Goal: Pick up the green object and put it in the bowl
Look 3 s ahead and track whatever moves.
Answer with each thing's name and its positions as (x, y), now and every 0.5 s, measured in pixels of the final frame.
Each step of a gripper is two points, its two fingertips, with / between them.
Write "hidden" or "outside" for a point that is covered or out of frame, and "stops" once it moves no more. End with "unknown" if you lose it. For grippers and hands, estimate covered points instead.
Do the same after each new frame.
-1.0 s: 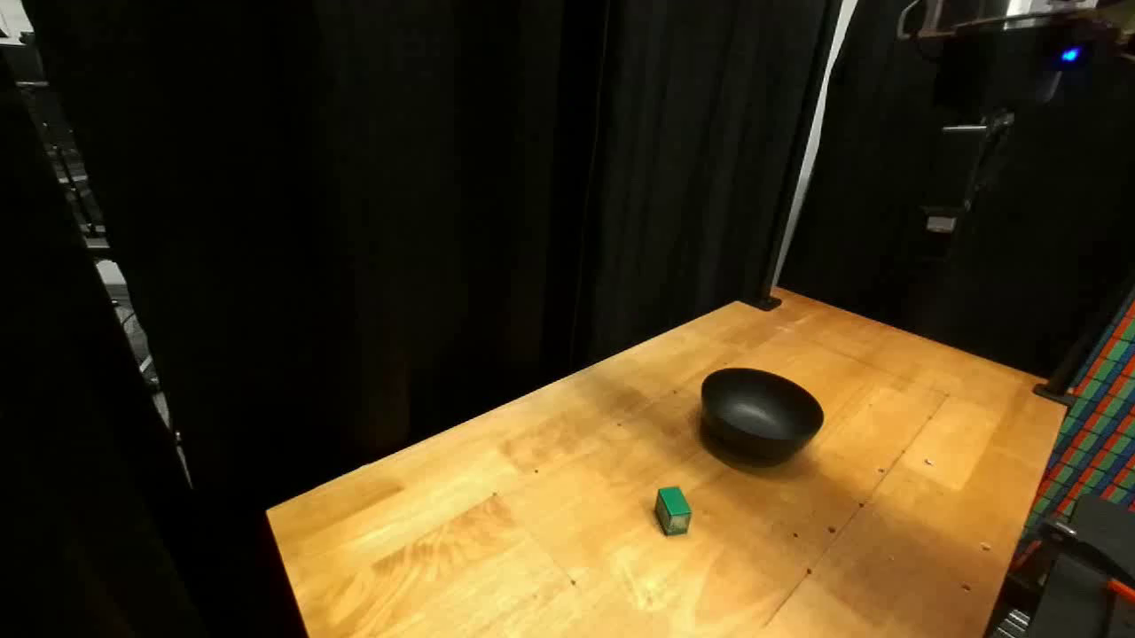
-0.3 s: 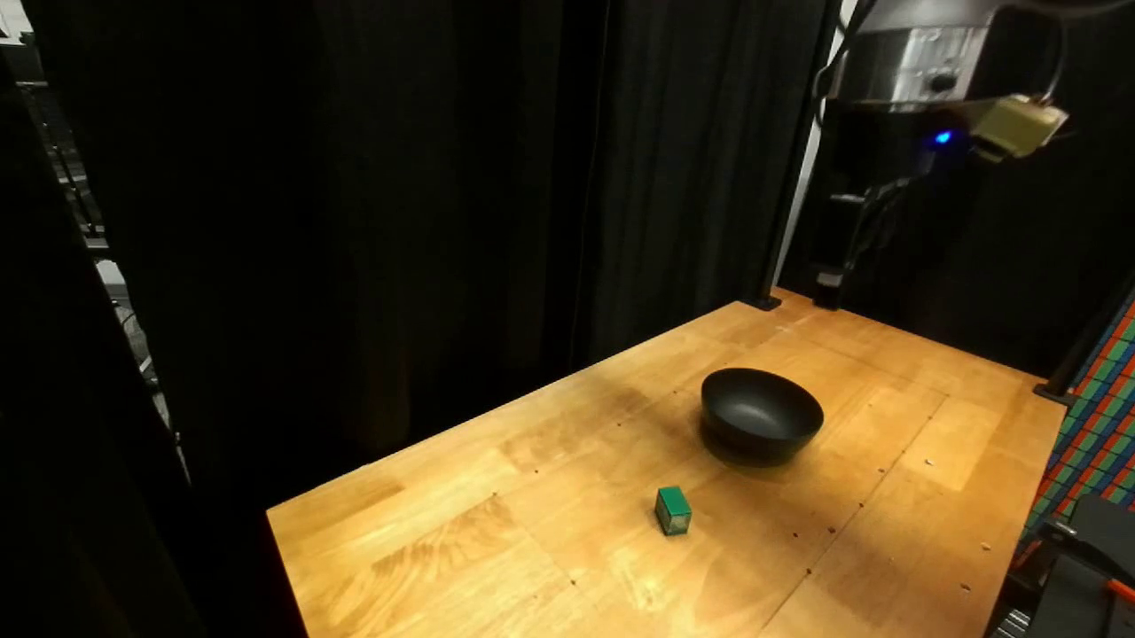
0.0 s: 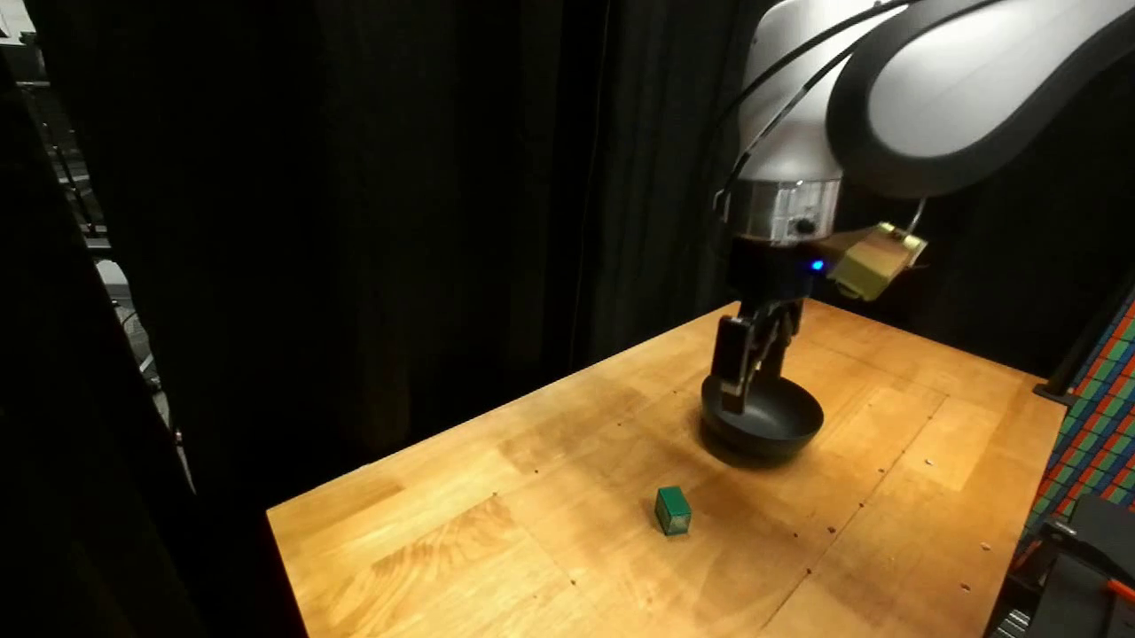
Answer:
green block: (672, 510) (672, 510) (672, 510) (676, 508) (679, 468) (729, 444) (771, 424)
gripper: (769, 375)/(736, 408) (707, 466)/(665, 502) (700, 495)/(657, 536) (688, 502)/(665, 523) (688, 466)/(673, 479) (754, 349)/(740, 363) (773, 330)/(743, 356)

